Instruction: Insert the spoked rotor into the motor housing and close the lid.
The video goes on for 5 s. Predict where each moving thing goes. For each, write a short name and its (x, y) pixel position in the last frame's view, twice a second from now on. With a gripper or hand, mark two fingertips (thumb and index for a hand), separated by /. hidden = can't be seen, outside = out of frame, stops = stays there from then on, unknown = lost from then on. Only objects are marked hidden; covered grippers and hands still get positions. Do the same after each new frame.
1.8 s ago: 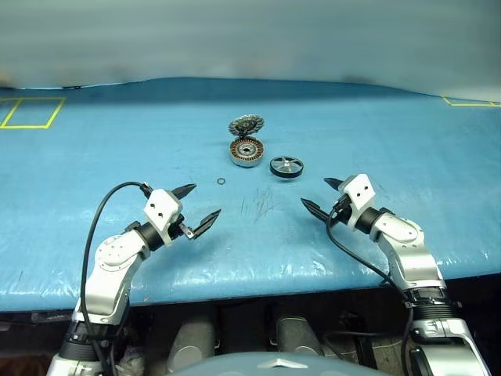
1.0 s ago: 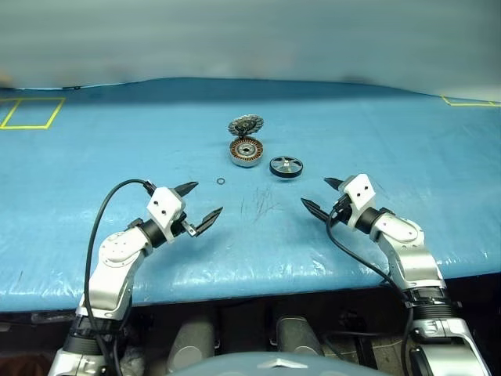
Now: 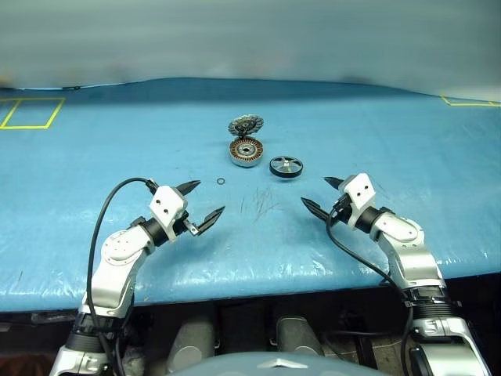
motor housing with copper coils: (247, 152) (249, 151) (250, 151) (251, 150) (256, 149) stops
round metal motor lid: (246, 125) (248, 125) (250, 124) (252, 123) (256, 123) (258, 122) stops
small dark washer: (221, 181) (223, 180) (224, 180) (225, 180) (229, 179) (231, 179) (232, 178) (235, 178) (234, 178) hidden hidden
spoked rotor: (287, 167) (289, 167) (290, 166) (291, 166) (296, 166) stops
left gripper: (201, 181)/(225, 206) (231, 157)/(239, 193) (251, 139)/(247, 174) (259, 136)/(249, 163) (259, 139)/(250, 165) (258, 139)/(250, 165) (259, 138)/(251, 164) (261, 138)/(253, 164) (265, 139)/(257, 162) (269, 140)/(261, 159) (267, 141)/(258, 157)
right gripper: (323, 178)/(301, 197) (316, 180)/(295, 201) (320, 186)/(298, 206) (334, 192)/(308, 212) (346, 198)/(318, 218) (350, 200)/(321, 219) (345, 195)/(316, 215) (334, 188)/(307, 211) (336, 200)/(308, 220) (348, 214)/(316, 232) (355, 220)/(321, 237)

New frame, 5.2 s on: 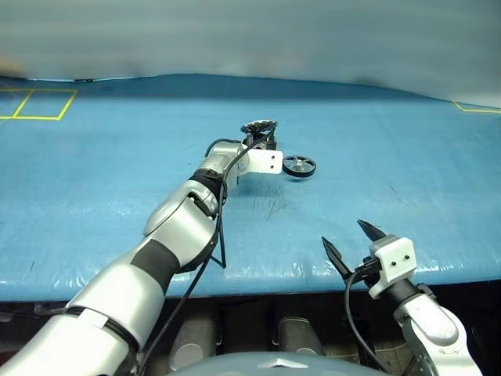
motor housing with copper coils: (259, 149) (256, 148) (261, 149) (268, 163) (274, 196) (257, 218) (255, 218) (253, 218) (255, 215) (271, 206) (293, 200)
round metal motor lid: (259, 126) (248, 126) (254, 129) (264, 145) (273, 168) (257, 189) (255, 190) (252, 191) (255, 186) (285, 176) (319, 170)
left gripper: (264, 142)/(255, 157) (258, 144)/(250, 156) (263, 145)/(254, 157) (267, 161)/(258, 172) (272, 192)/(260, 203) (254, 215)/(242, 226) (245, 222)/(236, 235) (236, 230)/(230, 244) (232, 235)/(231, 249) (231, 222)/(234, 234) (228, 211)/(235, 222)
right gripper: (357, 220)/(322, 237) (355, 219)/(320, 235) (350, 212)/(315, 228) (336, 202)/(304, 220) (325, 194)/(297, 212) (324, 191)/(297, 209) (323, 190)/(295, 207) (321, 189)/(293, 206) (320, 188)/(293, 205) (318, 188)/(294, 209) (314, 191)/(294, 216)
human hand: outside outside outside outside outside outside outside outside (258, 188)/(256, 178) (294, 173)/(290, 162) (335, 167)/(331, 154)

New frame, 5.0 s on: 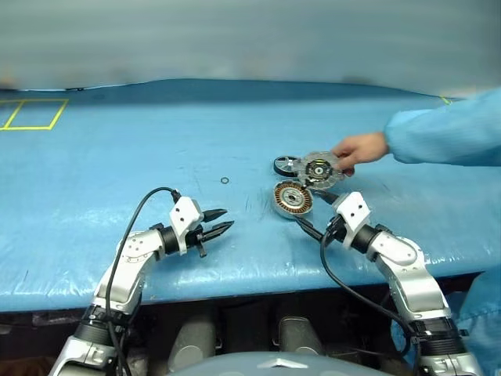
motor housing with copper coils: (293, 200) (320, 209) (322, 210) (324, 211) (324, 211) (319, 214) (296, 226) (260, 222) (247, 217) (242, 215) (248, 215)
round metal motor lid: (319, 170) (360, 188) (364, 189) (367, 191) (368, 191) (361, 193) (322, 193) (270, 183) (259, 179) (254, 176) (260, 176)
left gripper: (228, 211)/(235, 222) (228, 209)/(235, 219) (231, 207)/(238, 217) (232, 206)/(240, 216) (231, 207)/(239, 218) (228, 209)/(235, 219) (215, 211)/(223, 220) (209, 220)/(218, 228) (208, 223)/(217, 231) (212, 223)/(221, 231) (208, 204)/(217, 212)
right gripper: (314, 191)/(294, 216) (316, 198)/(299, 225) (321, 207)/(310, 236) (323, 209)/(317, 235) (324, 211)/(320, 233) (320, 214)/(319, 233) (297, 226)/(303, 242) (262, 222)/(274, 235) (247, 211)/(262, 230) (245, 203)/(260, 226) (279, 190)/(274, 224)
human hand: (335, 167)/(331, 154) (384, 190)/(380, 180) outside outside outside outside outside outside outside outside outside

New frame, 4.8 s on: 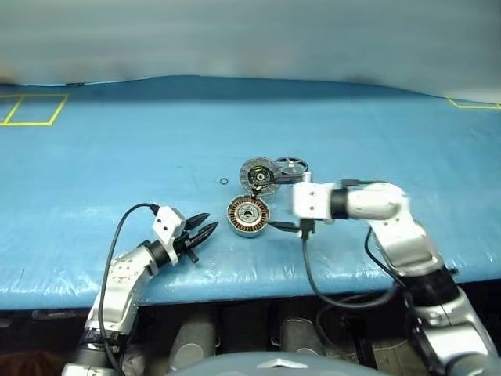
small dark washer: (224, 181) (222, 181) (227, 179) (229, 179) (229, 179) (230, 179) (229, 178) (212, 191) (223, 203) (245, 206) (245, 208)
left gripper: (210, 214)/(218, 222) (206, 190)/(214, 198) (215, 178)/(223, 185) (220, 174)/(228, 180) (217, 173)/(228, 182) (221, 171)/(232, 180) (226, 170)/(234, 176) (211, 187)/(217, 191) (223, 198)/(228, 205) (245, 198)/(249, 208) (250, 196)/(254, 212)
right gripper: (262, 182)/(266, 222) (305, 202)/(285, 226) (304, 199)/(285, 222) (303, 198)/(284, 221) (300, 202)/(279, 224) (298, 202)/(277, 224) (298, 201)/(277, 223) (295, 203)/(274, 226) (286, 207)/(268, 231) stops

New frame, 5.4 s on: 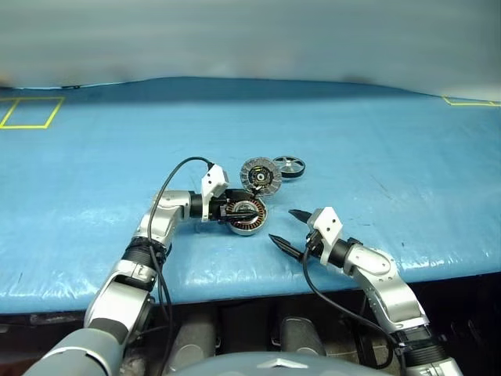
left gripper: (254, 194)/(258, 215) (240, 194)/(245, 207) (240, 194)/(243, 200) (244, 195)/(248, 199) (244, 197)/(248, 202) (245, 198)/(249, 203) (246, 199)/(249, 204) (248, 201)/(251, 206) (249, 197)/(253, 201) (252, 197)/(255, 201) (255, 197)/(258, 202)

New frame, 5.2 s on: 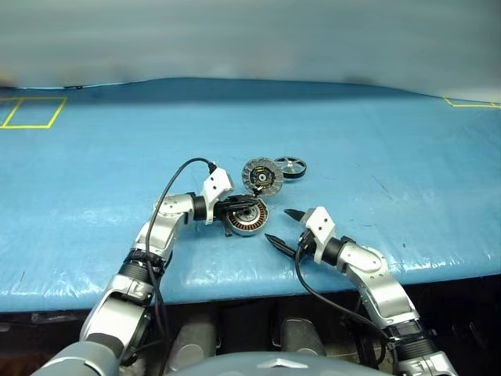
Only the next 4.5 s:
spoked rotor: (290, 168) (290, 168) (288, 167) (287, 167) (284, 166) (281, 167) (282, 167) (282, 166) (278, 167) (278, 168)
left gripper: (256, 197)/(259, 202) (252, 211)/(255, 216) (240, 213)/(243, 217) (222, 219)/(225, 221) (220, 226)/(223, 229) (219, 227)/(222, 230) (218, 227)/(221, 230) stops
right gripper: (283, 210)/(265, 233) (283, 209)/(264, 233) (298, 197)/(277, 218) (312, 159)/(293, 182) (305, 154)/(290, 171) (297, 161)/(282, 173) (294, 162)/(280, 177) (292, 163)/(278, 180) (291, 168)/(285, 175) (294, 172)/(290, 176)

